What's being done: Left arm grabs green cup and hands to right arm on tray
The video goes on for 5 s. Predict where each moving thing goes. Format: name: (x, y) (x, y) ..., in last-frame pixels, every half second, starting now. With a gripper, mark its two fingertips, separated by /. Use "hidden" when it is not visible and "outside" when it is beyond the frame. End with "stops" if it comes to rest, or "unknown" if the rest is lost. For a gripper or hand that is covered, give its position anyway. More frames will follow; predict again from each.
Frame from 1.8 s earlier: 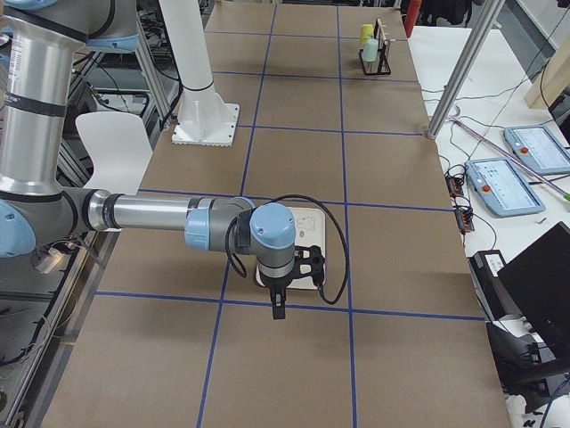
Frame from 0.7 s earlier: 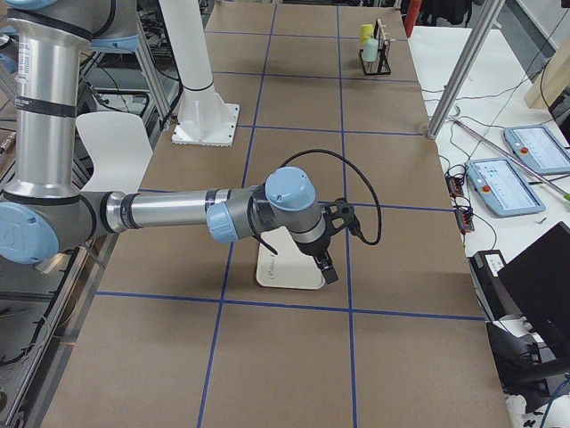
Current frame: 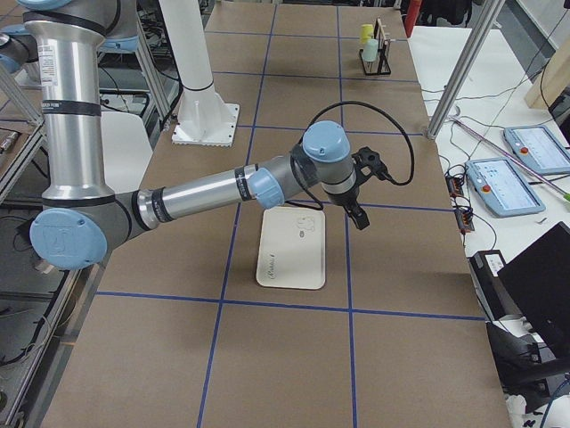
pale green cup: (370, 50) (370, 50) (370, 50) (370, 50) (370, 50) (371, 50) (372, 45) (373, 40) (372, 31) (367, 18) (361, 17)
robot's left gripper: outside outside/(351, 6) (366, 15)/(363, 23) (373, 33)/(370, 42) (373, 38)/(370, 48) (372, 41)/(368, 51) (371, 44)/(368, 51) (375, 37)/(373, 45) (371, 25)/(369, 32) (365, 10)/(365, 16) (357, 13)/(359, 16)
robot's right gripper: (343, 197)/(361, 221) (347, 163)/(361, 186) (349, 146)/(361, 168) (348, 142)/(360, 163) (348, 142)/(359, 163) (347, 142)/(359, 163) (347, 141)/(359, 162) (347, 139)/(359, 160) (347, 139)/(359, 160) (348, 133)/(360, 154) (353, 103)/(363, 125)

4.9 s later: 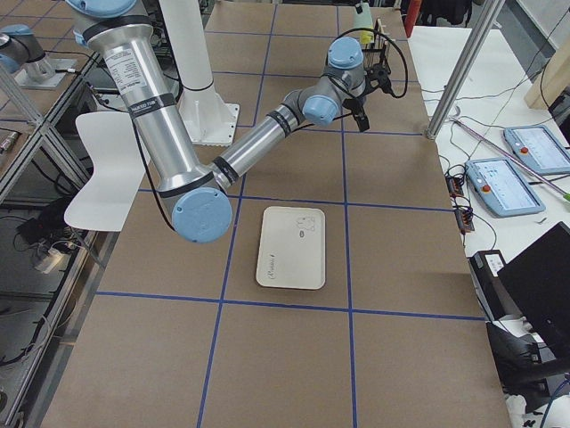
pale green cup: (362, 17) (351, 16) (339, 14) (326, 12) (314, 10) (308, 9) (303, 7) stops
robot's left gripper: (359, 12)/(360, 15) (347, 18)/(349, 15) (332, 14)/(333, 5) (320, 12)/(321, 2) (312, 12)/(312, 0) (300, 10)/outside (298, 7)/outside stops
robot's right gripper: (352, 109)/(363, 130) (352, 77)/(360, 102) (343, 42)/(351, 70) (320, 17)/(329, 44) (304, 7)/(314, 31) (298, 4)/(309, 28) (293, 1)/(303, 24) outside/(298, 18) outside/(297, 13) outside/(296, 7) outside/(295, 5)

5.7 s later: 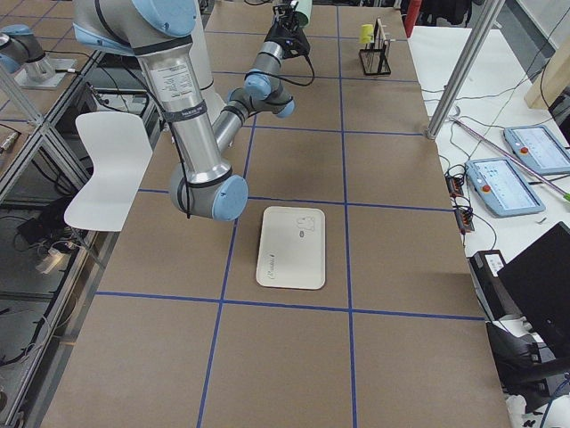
pale green cup: (302, 12) (321, 30) (339, 49) (351, 72) (358, 100) (343, 152) (329, 173) (316, 193) (299, 217) (290, 231) (291, 231)
robot's left gripper: (298, 12)/outside (301, 15)/outside (310, 27)/(310, 14) (332, 35)/(332, 31) (347, 25)/(345, 31) (343, 12)/(337, 21) (326, 2)/(323, 12) outside stops
robot's right gripper: (297, 2)/(297, 3) (316, 16)/(316, 17) (337, 41)/(337, 42) (356, 68)/(356, 69) (361, 100)/(361, 101) (345, 143)/(345, 144) (332, 172)/(332, 173) (318, 185)/(318, 186) (298, 210)/(298, 211) (287, 227)/(287, 227) (297, 214)/(298, 222)

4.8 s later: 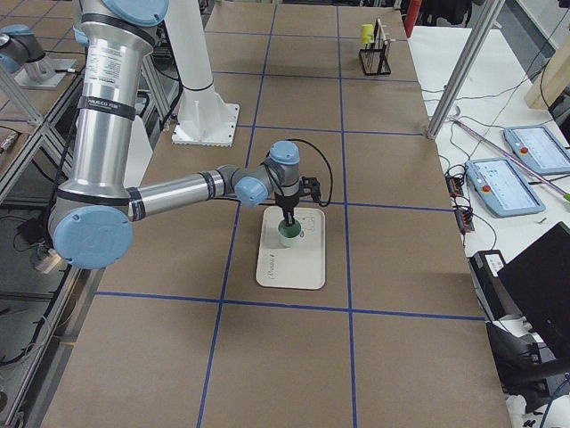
robot's right gripper: (290, 223)/(291, 225) (307, 205)/(312, 221) (322, 215)/(332, 236) (318, 254)/(331, 279) (290, 294)/(298, 324) (276, 307)/(281, 339) stops

